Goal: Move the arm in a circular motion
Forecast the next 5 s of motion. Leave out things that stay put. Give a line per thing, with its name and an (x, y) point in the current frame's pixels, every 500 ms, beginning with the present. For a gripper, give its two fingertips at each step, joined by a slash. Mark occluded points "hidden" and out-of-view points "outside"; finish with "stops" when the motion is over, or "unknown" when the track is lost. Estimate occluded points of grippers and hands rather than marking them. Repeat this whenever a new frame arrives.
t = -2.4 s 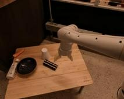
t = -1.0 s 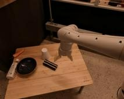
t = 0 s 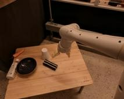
robot's right gripper: (53, 56)/(67, 55) (48, 47)/(61, 45) (54, 45)/(67, 44) (67, 49)/(80, 50) (72, 58)/(86, 58) (60, 67)/(73, 63) (42, 68)/(55, 60) (42, 58)/(54, 52) (51, 47)/(63, 44) (64, 46)/(77, 45) (71, 57)/(84, 56)

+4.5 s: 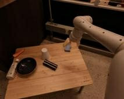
robot's right gripper: (64, 46)/(77, 45) (71, 57)/(84, 56) (62, 68)/(75, 65) (41, 68)/(54, 62) (37, 56)/(49, 51) (49, 47)/(61, 45) (63, 52)/(75, 52) (67, 63)/(79, 61) (54, 68)/(66, 62) (38, 59)/(51, 52) (41, 47)/(54, 44)

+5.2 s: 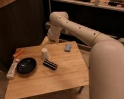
robot's right gripper: (45, 46)/(57, 44) (58, 48)/(71, 47) (69, 55)/(82, 55) (65, 65)/(79, 62) (46, 65)/(60, 59) (39, 53)/(52, 48) (48, 45)/(61, 44) (60, 50)/(73, 50) (61, 65)/(74, 62) (46, 72)/(60, 65) (32, 62)/(46, 54)

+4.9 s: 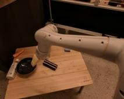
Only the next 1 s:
robot's right gripper: (33, 64)/(47, 56) (36, 51)/(50, 46) (53, 46)/(65, 45)

